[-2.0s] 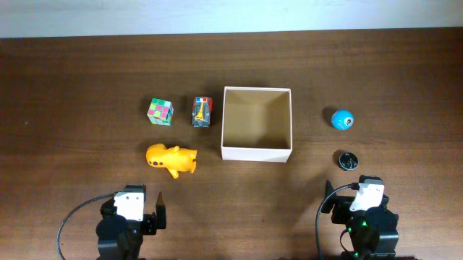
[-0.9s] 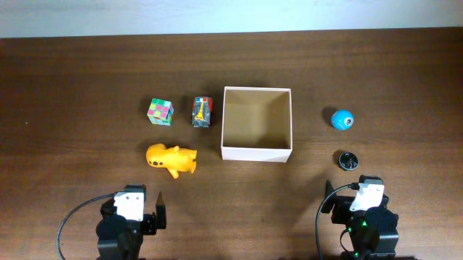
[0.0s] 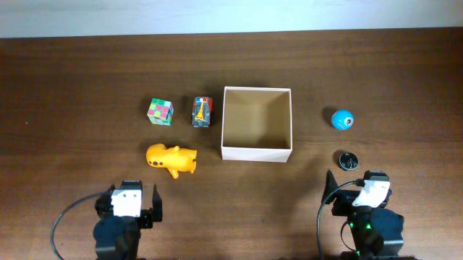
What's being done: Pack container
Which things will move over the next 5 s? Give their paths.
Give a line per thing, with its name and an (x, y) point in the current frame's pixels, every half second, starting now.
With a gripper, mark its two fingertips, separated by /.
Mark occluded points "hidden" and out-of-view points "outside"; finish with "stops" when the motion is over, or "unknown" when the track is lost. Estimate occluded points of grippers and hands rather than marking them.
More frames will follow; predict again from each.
grey and red toy truck: (202, 112) (202, 112) (202, 112) (202, 112) (202, 112) (202, 112) (202, 112) (202, 112) (203, 112) (205, 97) (233, 90)
robot's left gripper: (116, 187)/(154, 186) (110, 154)/(153, 158) (109, 91)/(150, 102) (122, 71)/(159, 81) (162, 74)/(194, 80) (184, 106)/(211, 108) (185, 114)/(211, 116) (188, 110)/(217, 111) (195, 115)/(214, 116) (194, 96)/(214, 98) (227, 86)/(248, 89)
robot's right gripper: (329, 171)/(365, 173) (320, 159)/(356, 154) (330, 100)/(366, 103) (329, 97)/(360, 106) (326, 105)/(357, 115) (326, 108)/(357, 119) stops

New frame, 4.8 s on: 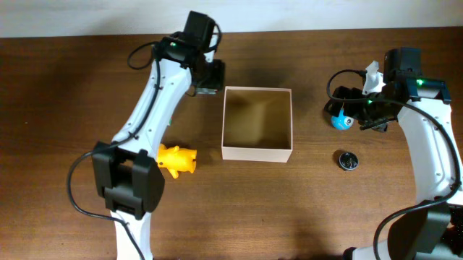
grey and red toy truck: (208, 79) (271, 105) (272, 120) stops
multicoloured puzzle cube: (161, 112) (161, 112) (161, 112) (161, 112) (161, 112) hidden (161, 112) (161, 112) (161, 112) (194, 105) (243, 97)
robot's left gripper: (200, 79)/(221, 81) (262, 103)/(283, 108) (262, 117)/(282, 122) (261, 113)/(287, 119) (256, 110)/(288, 116) (180, 71)/(217, 80) (139, 99)/(171, 103) (145, 108)/(175, 114) (153, 114)/(169, 117) (174, 89)/(192, 94) (235, 96)/(255, 100)

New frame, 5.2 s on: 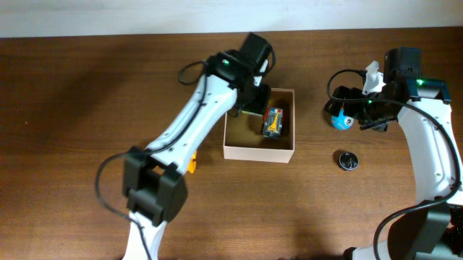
multicoloured puzzle cube: (253, 103) (247, 110) (245, 111) (245, 111) (245, 111) (245, 111) (245, 111) (245, 111) hidden hidden hidden
yellow rubber animal toy: (171, 159) (171, 159) (171, 159) (171, 159) (171, 159) (171, 159) (171, 160) (179, 133) (207, 121) (242, 133) (250, 136)
robot's left gripper: (244, 103)/(263, 107) (234, 105)/(256, 108) (235, 103)/(256, 106) (230, 118)/(237, 120) (174, 106)/(195, 110) (171, 140)/(198, 145) (171, 165)/(193, 167) (184, 151)/(187, 151) (232, 99)/(235, 100) (255, 133)/(261, 134) (248, 141)/(262, 143)

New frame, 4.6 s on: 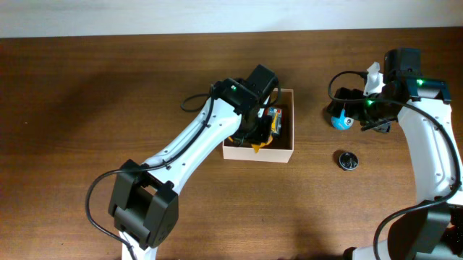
blue ball with an eye: (342, 120) (342, 120) (342, 120) (342, 120) (342, 120) (342, 120) (342, 120) (342, 120) (339, 117) (322, 102) (274, 95)
robot's left gripper: (252, 139)/(258, 140) (248, 141)/(262, 143) (246, 132)/(271, 135) (256, 130)/(256, 130) (260, 143)/(264, 144) (241, 96)/(265, 103) (190, 82)/(217, 85) (163, 85)/(192, 86) (134, 85)/(165, 83) (61, 88)/(104, 75) (59, 85)/(102, 73)
robot's right gripper: (328, 110)/(360, 121) (328, 111)/(360, 122) (328, 111)/(360, 122) (328, 111)/(360, 122) (328, 111)/(360, 122) (330, 106)/(362, 117) (332, 109)/(364, 119) (329, 112)/(354, 120) (333, 117)/(348, 122) (312, 95)/(326, 96) (261, 95)/(275, 93)

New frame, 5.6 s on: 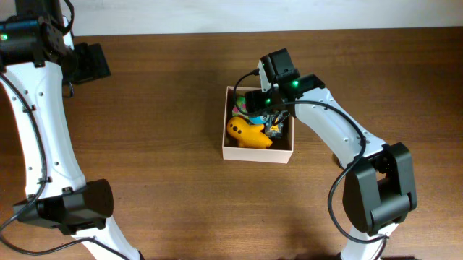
multicoloured puzzle cube: (243, 108) (243, 108) (237, 107) stops
small black round cap: (348, 161) (348, 161) hidden hidden (348, 161) (348, 161) (348, 161) (348, 161) (348, 161) (348, 161) (337, 143)
robot's right gripper: (247, 107)/(271, 102) (253, 111)/(263, 110) (245, 113)/(254, 112) (251, 117)/(262, 116) (254, 88)/(274, 84) (335, 113)/(365, 123) (334, 146)/(361, 158) (333, 147)/(358, 159) (333, 152)/(354, 162) (338, 155)/(354, 162) (340, 156)/(354, 162)

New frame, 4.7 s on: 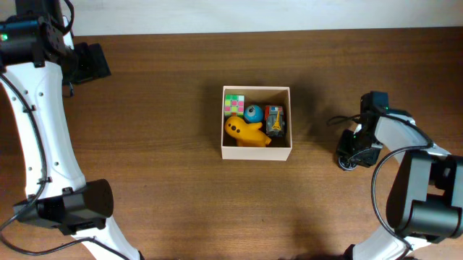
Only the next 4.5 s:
small black round cap: (347, 161) (329, 131) (292, 108) (250, 113) stops
robot's right gripper: (339, 156)/(354, 163) (338, 139)/(353, 145) (274, 97)/(290, 97) (243, 108)/(268, 104) (253, 98)/(283, 93) (267, 83)/(309, 75) (318, 86)/(368, 73) (345, 104)/(402, 86) (356, 85)/(411, 80) (331, 144)/(371, 143)

